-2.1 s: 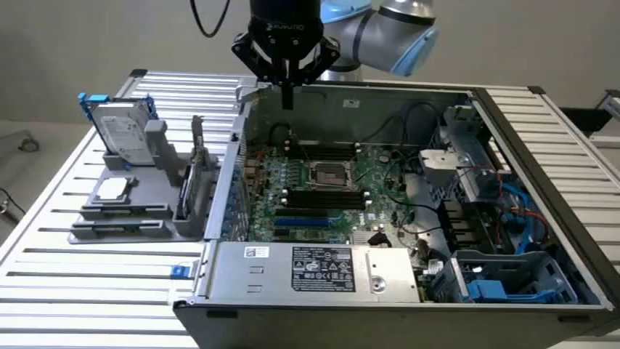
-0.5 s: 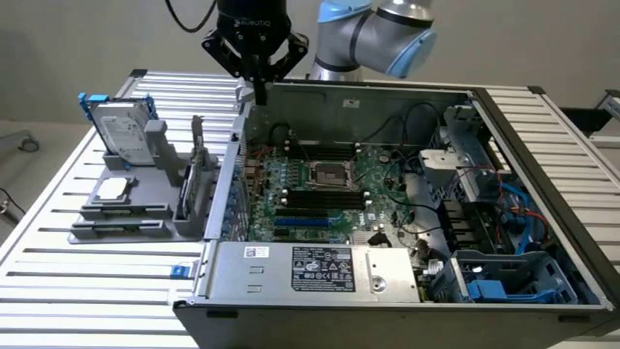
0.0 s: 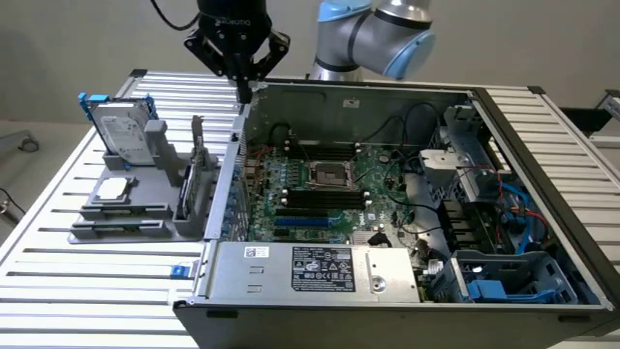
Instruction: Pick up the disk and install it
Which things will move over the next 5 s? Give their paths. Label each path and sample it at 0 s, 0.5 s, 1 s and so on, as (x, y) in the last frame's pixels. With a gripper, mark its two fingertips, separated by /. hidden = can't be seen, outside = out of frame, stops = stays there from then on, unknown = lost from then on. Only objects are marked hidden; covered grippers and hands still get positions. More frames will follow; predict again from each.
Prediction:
gripper: (250, 105)/(249, 105) (235, 103)/(234, 103) (220, 101)/(219, 101) (205, 99)/(205, 99) (191, 97)/(191, 97) (177, 96)/(177, 96) (164, 94)/(163, 94) (150, 92)/(150, 92) (138, 90)/(137, 90) (126, 87)/(125, 87) (113, 85)/(113, 85)

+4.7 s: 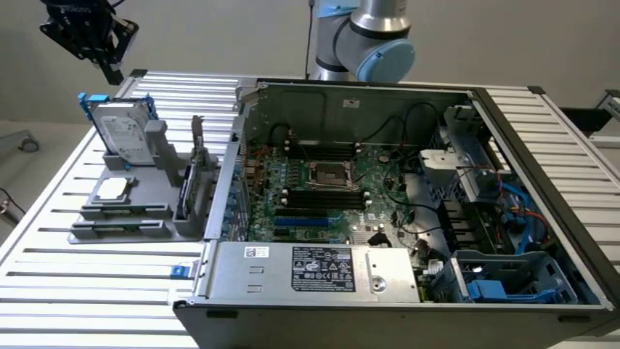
gripper: (120, 86)/(120, 86) (109, 84)/(108, 84) (104, 82)/(104, 82) (104, 82)/(104, 82) (104, 82)/(104, 82) (99, 83)/(98, 83) (93, 84)/(92, 84) stops

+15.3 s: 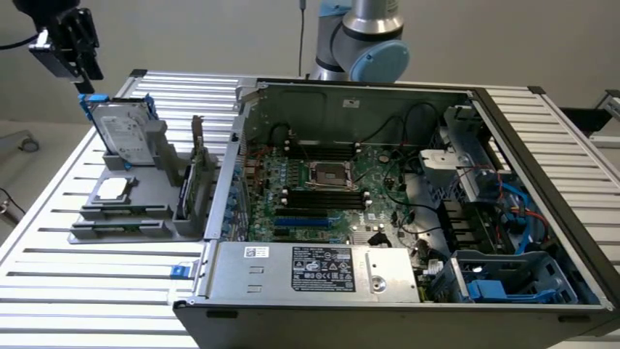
gripper: (98, 83)/(91, 96) (99, 87)/(92, 101) (101, 92)/(94, 105) (103, 96)/(96, 110) (105, 100)/(98, 114) (107, 104)/(100, 118) (109, 108)/(102, 122) (111, 112)/(105, 126) stops

